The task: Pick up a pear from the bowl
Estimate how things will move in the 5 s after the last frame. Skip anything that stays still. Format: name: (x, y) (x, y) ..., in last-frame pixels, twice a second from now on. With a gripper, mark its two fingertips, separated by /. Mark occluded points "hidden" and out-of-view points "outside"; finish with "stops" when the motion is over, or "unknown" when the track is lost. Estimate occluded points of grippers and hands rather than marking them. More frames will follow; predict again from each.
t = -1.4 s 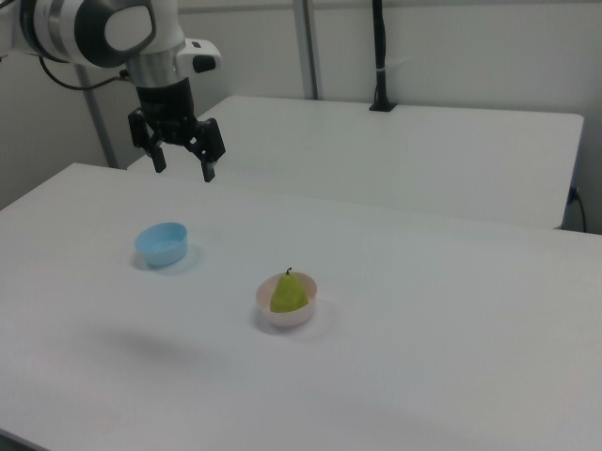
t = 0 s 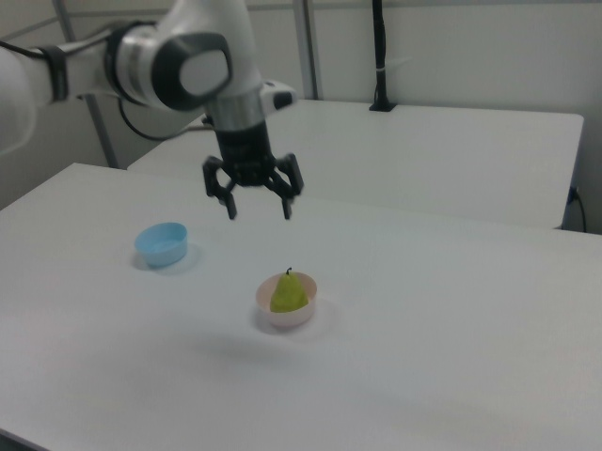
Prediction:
green pear: (289, 296) (289, 296) (289, 296) (288, 291) (284, 264) (280, 237) (283, 219) (307, 224) (373, 259) (403, 285) (407, 304)
gripper: (287, 216)/(236, 217) (309, 269)/(265, 264) (314, 290)/(273, 283) (305, 299)/(277, 293) (303, 292)/(280, 287) (301, 250)/(277, 246) (289, 211)/(263, 207) (319, 222)/(292, 218) (390, 251)/(361, 246) (433, 298)/(403, 292) (430, 322)/(401, 315)

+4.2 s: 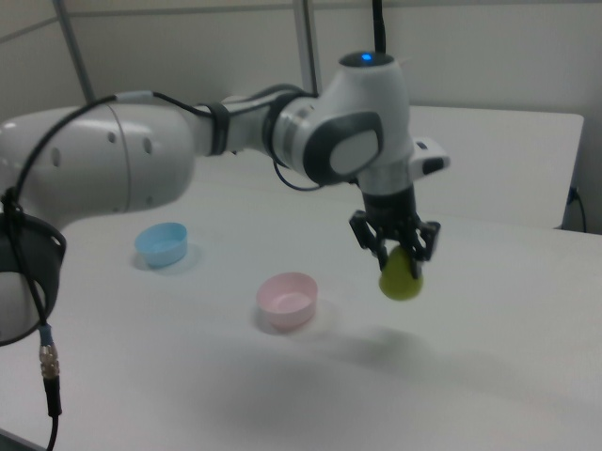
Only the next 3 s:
green pear: (401, 273) (404, 293) (408, 312) (411, 328) stops
gripper: (416, 274)/(387, 268) (432, 311)/(403, 304) (428, 327)/(399, 319) (436, 325)/(390, 314) (407, 255)/(358, 249) (326, 191)/(280, 185) (248, 175)/(204, 169)

